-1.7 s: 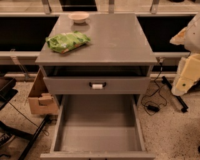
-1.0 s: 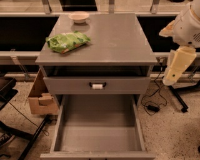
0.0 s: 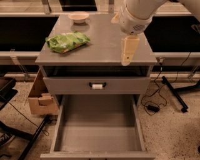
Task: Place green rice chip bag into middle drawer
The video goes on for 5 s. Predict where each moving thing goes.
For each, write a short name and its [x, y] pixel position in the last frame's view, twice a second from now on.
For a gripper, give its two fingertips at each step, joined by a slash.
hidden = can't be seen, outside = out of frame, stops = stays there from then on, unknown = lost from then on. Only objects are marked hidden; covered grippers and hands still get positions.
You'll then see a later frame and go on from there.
robot gripper: [125, 64]/[112, 21] [118, 57]/[103, 17] [110, 49]/[93, 13] [103, 41]/[82, 8] [95, 39]/[71, 9] [86, 39]/[61, 13] [79, 41]/[52, 19] [77, 45]/[53, 26] [73, 46]/[55, 32] [69, 47]/[58, 37] [67, 46]/[61, 39]

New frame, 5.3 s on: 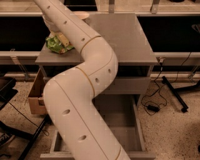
green rice chip bag: [64, 43] [75, 35] [82, 23] [77, 18] [51, 32] [67, 84] [77, 119] [84, 126] [94, 128] [96, 128] [97, 128]
robot gripper: [67, 46]/[61, 40] [75, 38]/[70, 31] [80, 24]/[76, 18] [74, 19]/[72, 11] [50, 35]/[47, 25] [65, 86]/[63, 77] [74, 120]/[73, 112] [81, 126]/[80, 119] [90, 127]/[88, 122] [92, 128]/[91, 122] [92, 127]/[91, 121]

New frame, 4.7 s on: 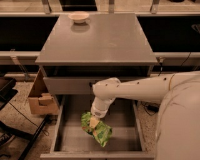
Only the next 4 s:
green rice chip bag: [97, 128] [97, 128] [92, 130] [87, 132] stops
robot gripper: [92, 128]/[91, 122] [92, 127]/[91, 121] [91, 131]/[92, 117] [90, 134]/[92, 113] [91, 135]/[93, 111] [95, 135]/[96, 106] [103, 129]/[103, 95] [112, 119]/[111, 82] [121, 104]/[121, 68]

